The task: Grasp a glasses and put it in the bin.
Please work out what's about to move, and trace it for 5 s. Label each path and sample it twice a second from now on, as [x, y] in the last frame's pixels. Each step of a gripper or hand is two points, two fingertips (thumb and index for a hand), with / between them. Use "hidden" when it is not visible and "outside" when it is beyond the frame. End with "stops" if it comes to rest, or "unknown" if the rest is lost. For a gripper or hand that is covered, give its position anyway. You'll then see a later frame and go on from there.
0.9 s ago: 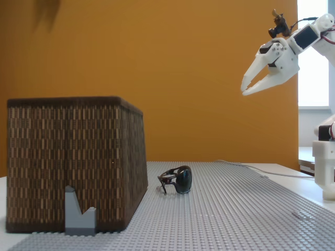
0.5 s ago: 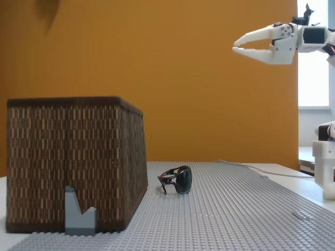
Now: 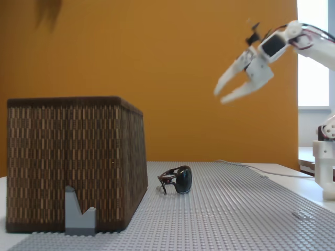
dark sunglasses: [176, 179] [176, 179] [176, 179] [176, 179] [177, 177] [183, 84] [147, 85] [118, 92] hidden hidden hidden
gripper: [219, 104]/[215, 99] [225, 153]/[211, 147] [206, 172]/[189, 166] [195, 178]/[178, 172] [191, 180]/[191, 180] [199, 93]/[199, 93] [166, 83]/[166, 83] [134, 104]/[134, 104] [127, 109]/[118, 94] [156, 55]/[150, 38] outside

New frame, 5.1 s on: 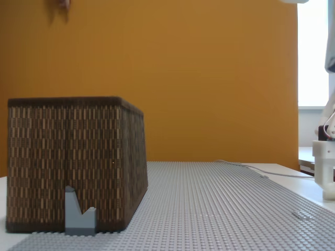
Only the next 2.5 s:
human hand: [61, 6]/[68, 9] [43, 40]/[46, 44] [25, 73]/[24, 79] [6, 106]/[2, 115] outside outside
gripper: outside [236, 12]/outside [235, 30]/[236, 15] [238, 34]/[238, 34] [225, 71]/[225, 71] [236, 86]/[236, 86]

